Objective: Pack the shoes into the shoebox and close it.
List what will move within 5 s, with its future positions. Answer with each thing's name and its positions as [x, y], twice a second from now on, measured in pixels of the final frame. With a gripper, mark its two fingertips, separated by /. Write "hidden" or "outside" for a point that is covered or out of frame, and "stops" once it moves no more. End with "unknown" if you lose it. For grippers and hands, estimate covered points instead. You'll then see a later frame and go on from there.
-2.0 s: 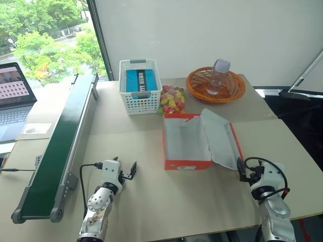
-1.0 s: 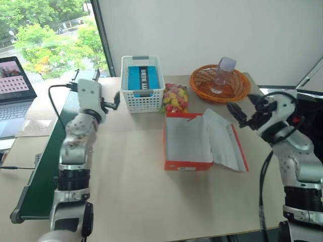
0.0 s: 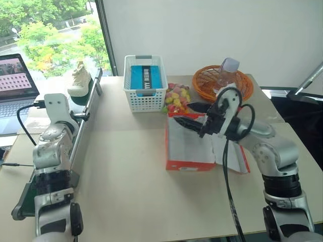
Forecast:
cream perforated shoe: [80, 81] [74, 95] [67, 114] [67, 120] [112, 83] [156, 62] [194, 67] [194, 68] [196, 71] [197, 73] [198, 76]
left gripper: [64, 107]/[89, 112] [52, 102]/[78, 106] [52, 106]/[76, 109] [59, 107]/[72, 109] [103, 67]/[117, 67] [150, 47]/[164, 45] [192, 50]/[205, 49] [193, 52]/[206, 52] [198, 53]/[210, 53] [201, 56]/[212, 57] [190, 57]/[210, 68]
right gripper: [173, 117]/[186, 104] [179, 127]/[192, 117] [181, 130]/[194, 119] [183, 130]/[196, 120] [193, 101]/[202, 100] [215, 64]/[219, 77] [223, 51]/[225, 71] [222, 45]/[224, 65] [220, 41]/[222, 62] [213, 51]/[217, 67] [213, 55]/[217, 68]

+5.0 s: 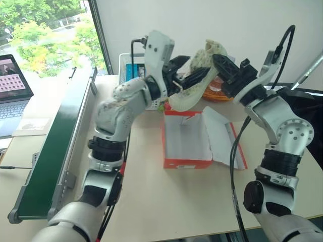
cream perforated shoe: [198, 76] [198, 98] [198, 124] [198, 144] [196, 145] [193, 146] stops
cream perforated shoe: hidden hidden hidden hidden hidden hidden hidden hidden [76, 82] [72, 94] [67, 108]
left gripper: [190, 57]/[210, 68] [169, 58]/[190, 72] [155, 62]/[177, 75] [146, 64]/[167, 77] [130, 75]/[152, 85] [115, 86]/[136, 94] [97, 99]/[119, 104] [55, 118]/[81, 122] [43, 127]/[69, 129] [38, 121]/[64, 123] [50, 122]/[75, 124]
right gripper: [213, 55]/[217, 68] [206, 79]/[210, 86] [199, 106]/[202, 107] [191, 129]/[195, 123] [186, 119]/[193, 112] [180, 109]/[191, 101] [176, 102]/[189, 91] [168, 116]/[179, 105] [175, 122]/[188, 111] [173, 123]/[186, 113] [173, 123]/[186, 111]

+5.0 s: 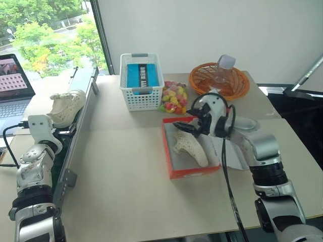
cream perforated shoe: [67, 108] [67, 118] [81, 95] [152, 76] [172, 80] [181, 91] [185, 90] [184, 130] [183, 145] [182, 150] [182, 154]
left gripper: [50, 122]/[75, 124] [56, 126]/[74, 127] [72, 104]/[89, 105] [141, 87]/[156, 88] [160, 90]/[175, 91] [171, 101]/[184, 104] [156, 100]/[175, 105] [146, 108]/[163, 117] [145, 119]/[160, 133] [146, 129]/[159, 146] [147, 136]/[158, 155]
right gripper: [173, 123]/[186, 111] [173, 125]/[186, 112] [170, 117]/[184, 107] [182, 68]/[188, 77] [188, 71]/[193, 81] [188, 74]/[192, 82] [194, 73]/[199, 80] [181, 113]/[187, 113] [175, 129]/[182, 126] [173, 137]/[180, 132] [171, 145]/[177, 140]

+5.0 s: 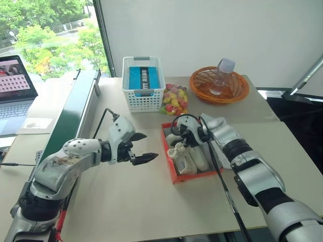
cream perforated shoe: [195, 151] [195, 152] [197, 150] [205, 146] [209, 142] [204, 143] stops
cream perforated shoe: [182, 154] [182, 155] [187, 154] [195, 151] [200, 147] [195, 149] stops
red shoebox with hinged lid: [201, 149] [200, 152] [203, 150] [209, 146] [213, 143] [210, 144] [209, 143] [209, 143] [209, 143] [213, 138] [213, 131]
left gripper: [147, 136]/[158, 155] [149, 136]/[161, 155] [152, 136]/[163, 156] [153, 136]/[164, 156] [154, 136]/[165, 156] [156, 137]/[166, 157] [158, 137]/[167, 158] [170, 134]/[175, 156] [166, 131]/[171, 153] [160, 129]/[166, 151] [159, 130]/[165, 152]
right gripper: [171, 145]/[177, 140] [171, 150]/[176, 145] [177, 152]/[182, 147] [184, 148]/[189, 143] [184, 142]/[190, 136] [172, 135]/[181, 128] [206, 120]/[217, 113] [244, 152]/[249, 150] [241, 167]/[245, 167] [250, 147]/[253, 146] [249, 129]/[253, 128]

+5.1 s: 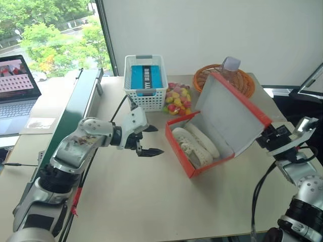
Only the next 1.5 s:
red shoebox with hinged lid: [213, 130] [201, 144] stops
left gripper: [158, 130]/[165, 152] [155, 132]/[162, 153] [155, 134]/[162, 154] [155, 136]/[163, 157]
right gripper: [248, 127]/[252, 125] [211, 112]/[214, 111] [182, 145]/[184, 144] [182, 150]/[185, 148]

